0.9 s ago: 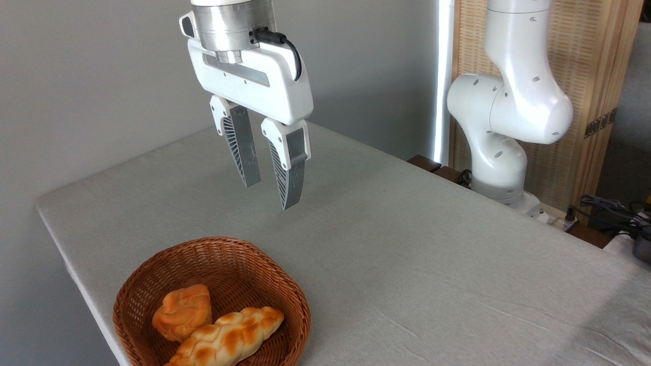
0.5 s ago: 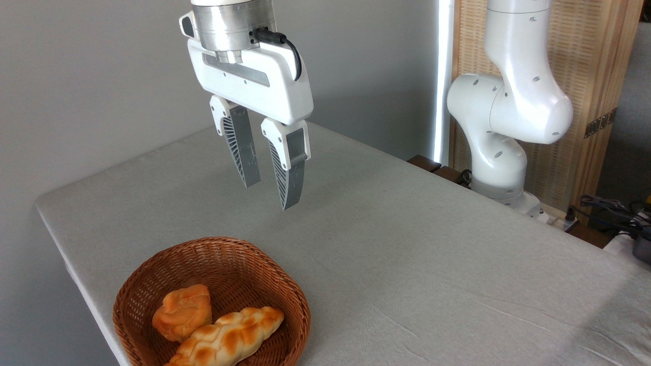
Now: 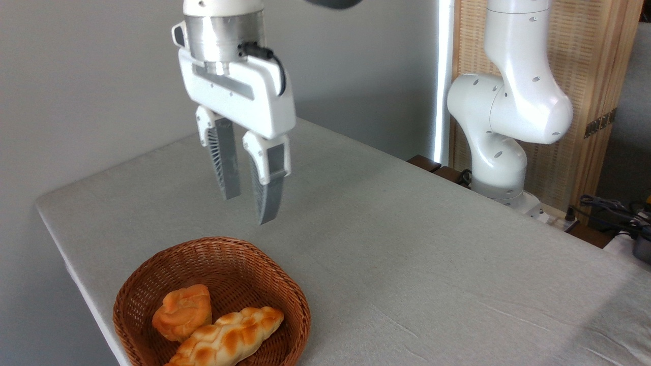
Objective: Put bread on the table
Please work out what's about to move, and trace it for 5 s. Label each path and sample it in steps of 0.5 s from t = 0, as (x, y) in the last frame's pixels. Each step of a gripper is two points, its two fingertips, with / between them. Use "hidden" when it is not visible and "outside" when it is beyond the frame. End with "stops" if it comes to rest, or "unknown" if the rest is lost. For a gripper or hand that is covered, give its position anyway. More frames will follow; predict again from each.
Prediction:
small round orange bread roll: (183, 312) (183, 312) (183, 311) (179, 306) (171, 300) (210, 235) (263, 212) (299, 211) (313, 224) stops
white gripper with gray fingers: (233, 197)/(267, 222) (194, 253)/(220, 283) (178, 285)/(195, 318) (174, 298)/(184, 322) (166, 295)/(172, 314) (201, 231)/(212, 246) (255, 209)/(266, 222) (288, 205)/(300, 219) (283, 199)/(300, 218) (254, 172)/(275, 193) (240, 157)/(267, 178)

